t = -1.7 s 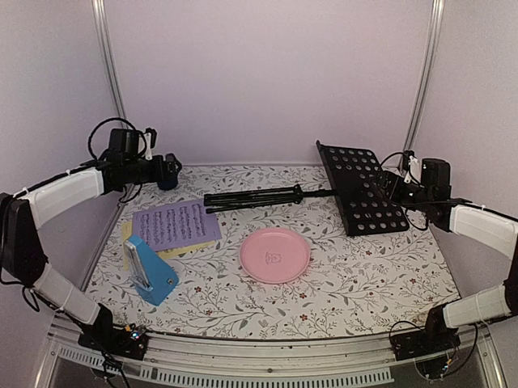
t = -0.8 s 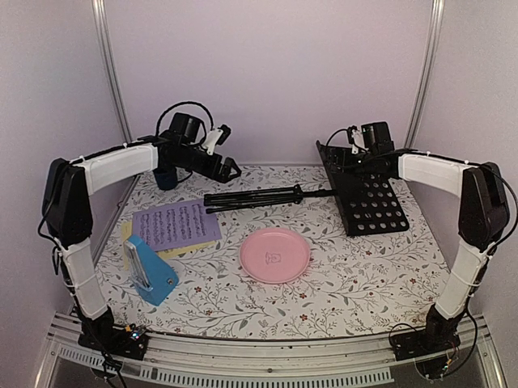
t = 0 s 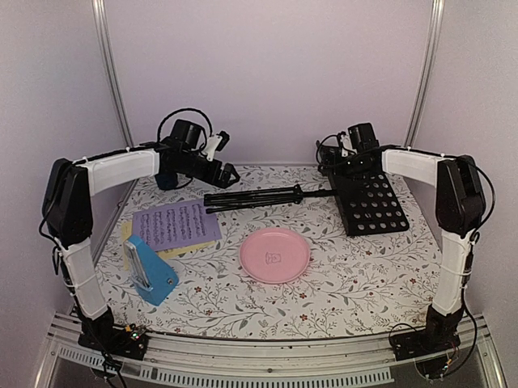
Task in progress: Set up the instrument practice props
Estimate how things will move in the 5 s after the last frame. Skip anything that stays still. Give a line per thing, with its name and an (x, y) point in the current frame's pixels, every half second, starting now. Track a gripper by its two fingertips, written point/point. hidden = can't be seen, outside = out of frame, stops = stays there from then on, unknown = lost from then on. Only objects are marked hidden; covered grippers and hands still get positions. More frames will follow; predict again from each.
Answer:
black music stand: (328, 192) (328, 192) (328, 192) (328, 192) (331, 181) (340, 136) (313, 83) (297, 84) (300, 80) (313, 87) (325, 96)
purple sheet music: (175, 226) (175, 226) (175, 226) (175, 225) (180, 224) (199, 219) (212, 211) stops
robot's left gripper: (217, 171)/(239, 179) (217, 171)/(239, 179) (218, 171)/(240, 180) (218, 172)/(241, 180) (218, 174)/(240, 181) (212, 164)/(236, 171) (211, 166)/(234, 172) (207, 154)/(228, 163) (216, 153)/(234, 163) (241, 165)/(258, 175) (252, 171)/(268, 180)
robot's right gripper: (319, 168)/(343, 171) (321, 175)/(338, 176) (326, 179)/(332, 179) (330, 178)/(330, 178) (331, 171)/(331, 171) (331, 121)/(331, 121) (298, 71)/(298, 71) (284, 62)/(284, 62) (282, 52)/(282, 52) (307, 67)/(307, 67) (315, 92)/(315, 92)

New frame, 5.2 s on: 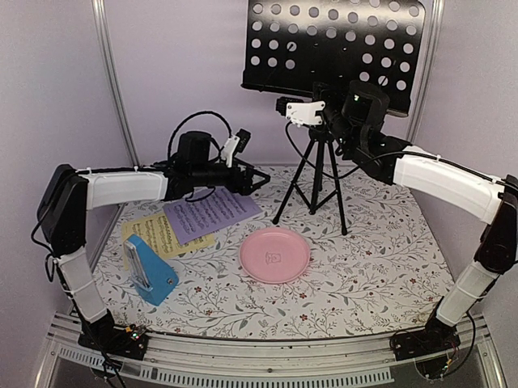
robot's left gripper: (254, 169)/(269, 179) (262, 174)/(276, 184) (265, 182)/(280, 192) (273, 171)/(287, 182) (280, 186)/(292, 198) (280, 190)/(291, 203) (281, 191)/(291, 204) (286, 194)/(293, 204) (291, 193)/(296, 199) (293, 196)/(294, 199) (290, 197)/(291, 200)
robot's right gripper: (314, 94)/(316, 83) (310, 99)/(319, 63) (290, 112)/(309, 74) (295, 100)/(319, 63) (286, 106)/(309, 66) (283, 137)/(314, 96) (330, 195)/(354, 181) (332, 211)/(351, 202) (330, 202)/(343, 195) (332, 204)/(338, 201) (335, 209)/(337, 207)

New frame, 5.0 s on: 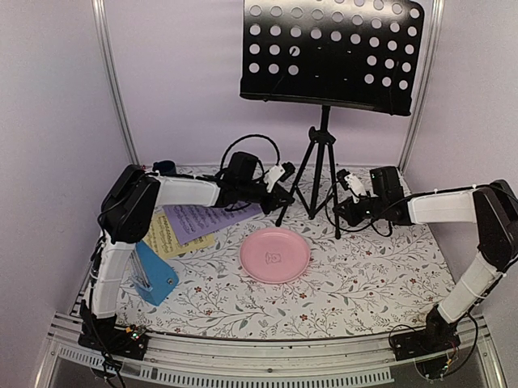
black music stand: (327, 99) (329, 99) (316, 102) (309, 102) (308, 106) stops
robot's left gripper: (290, 197)/(291, 200) (284, 197)/(285, 200) (270, 204)/(272, 207) (258, 205)/(259, 208) (252, 211)/(253, 213) (252, 212)/(253, 215) (243, 207)/(250, 216) (246, 204)/(253, 213) stops
robot's right gripper: (335, 209)/(337, 207) (338, 213)/(341, 212) (332, 221)/(334, 220) (329, 228)/(332, 227) (326, 242)/(328, 241) (326, 247)/(328, 246) (319, 248)/(335, 242) (308, 186)/(325, 180) (307, 153)/(321, 148) (296, 147)/(307, 142) (296, 151)/(302, 148)

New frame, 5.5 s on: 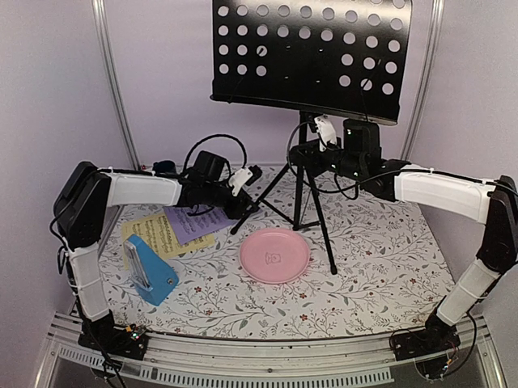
black music stand: (305, 106) (312, 103) (318, 101) stops
robot's left gripper: (250, 200)/(257, 209) (252, 198)/(260, 207) (239, 194)/(250, 202) (199, 192)/(212, 192) (165, 198)/(178, 191) (165, 183)/(179, 174) (169, 194)/(183, 187) (160, 216)/(175, 207) (163, 216)/(177, 204) (165, 220)/(180, 207) (168, 230)/(182, 217)
robot's right gripper: (297, 148)/(301, 146) (310, 139)/(314, 138) (308, 136)/(326, 129) (311, 144)/(337, 134) (289, 182)/(316, 172) (244, 189)/(262, 180) (216, 211)/(227, 204) (213, 214)/(221, 209) (220, 211)/(228, 209) (222, 220)/(229, 219) (222, 222)/(225, 222)

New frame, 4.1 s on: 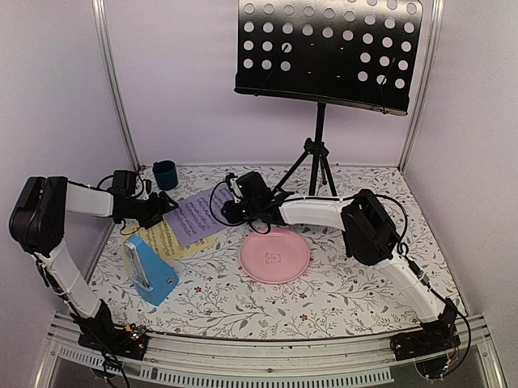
purple sheet music: (210, 213) (207, 213) (205, 213) (205, 211) (206, 210) (202, 196) (185, 167) (194, 159) (212, 158) (224, 154) (241, 184)
robot's left gripper: (163, 217)/(178, 205) (166, 223)/(181, 210) (167, 234)/(181, 220) (177, 227)/(189, 213) (186, 211)/(193, 201) (184, 194)/(184, 194) (174, 157)/(174, 157) (169, 167)/(169, 167) (161, 170)/(161, 170) (172, 162)/(170, 166) (178, 163)/(192, 177)
robot's right gripper: (222, 212)/(230, 210) (222, 221)/(227, 220) (222, 222)/(225, 222) (223, 223)/(224, 223) (222, 224)/(223, 224) (221, 221)/(237, 217) (235, 202)/(252, 191) (252, 223)/(260, 210) (270, 213)/(263, 198) (277, 193)/(277, 193) (288, 209)/(288, 209)

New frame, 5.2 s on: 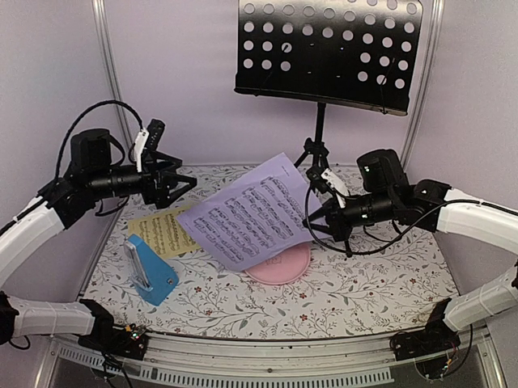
purple sheet music: (254, 214) (274, 209) (281, 230) (268, 239) (276, 210) (274, 188) (271, 191) (274, 189) (313, 124) (348, 68) (358, 43)
robot's left gripper: (183, 164)/(196, 183) (237, 184)/(242, 212) (238, 189)/(240, 224) (247, 209)/(246, 223) (241, 197)/(241, 197) (235, 176)/(235, 176) (226, 176)/(226, 176) (230, 172)/(230, 172) (226, 122)/(231, 133) (231, 54)/(245, 60) (260, 56)/(273, 62)
robot's right gripper: (304, 223)/(304, 223) (313, 226)/(313, 226) (306, 252)/(306, 252) (305, 254)/(305, 254) (327, 233)/(341, 193) (308, 224)/(326, 191) (320, 201)/(335, 170) (308, 190)/(309, 187) (338, 128)/(338, 128) (390, 50)/(390, 50) (389, 35)/(389, 35)

